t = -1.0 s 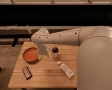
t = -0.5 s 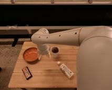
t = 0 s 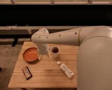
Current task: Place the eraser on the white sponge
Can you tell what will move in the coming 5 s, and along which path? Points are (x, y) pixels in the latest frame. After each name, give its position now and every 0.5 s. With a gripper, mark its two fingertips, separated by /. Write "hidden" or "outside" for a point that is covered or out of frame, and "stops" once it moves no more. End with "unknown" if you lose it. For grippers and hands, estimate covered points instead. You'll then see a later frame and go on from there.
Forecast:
robot's right gripper: (39, 59)/(50, 58) (39, 59)/(50, 58) (39, 59)/(50, 58) (39, 59)/(50, 58) (32, 65)/(43, 60) (21, 73)/(31, 66) (20, 75)/(29, 68) (21, 74)/(31, 68) (21, 75)/(31, 69) (21, 77)/(30, 70) (25, 74)/(28, 72)

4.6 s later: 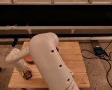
black eraser with printed label: (27, 73) (27, 72) (27, 70) (33, 62) (38, 53) (41, 49) (43, 48) hidden hidden hidden hidden
robot's right gripper: (22, 77)/(30, 70) (26, 74)/(27, 73) (26, 70)/(27, 69) (31, 61)/(32, 61) (37, 52)/(38, 52) (40, 47)/(41, 47) (43, 47)/(43, 47) (44, 47)/(45, 47) (43, 48)/(48, 46) (41, 48)/(51, 45) (41, 48)/(51, 45)

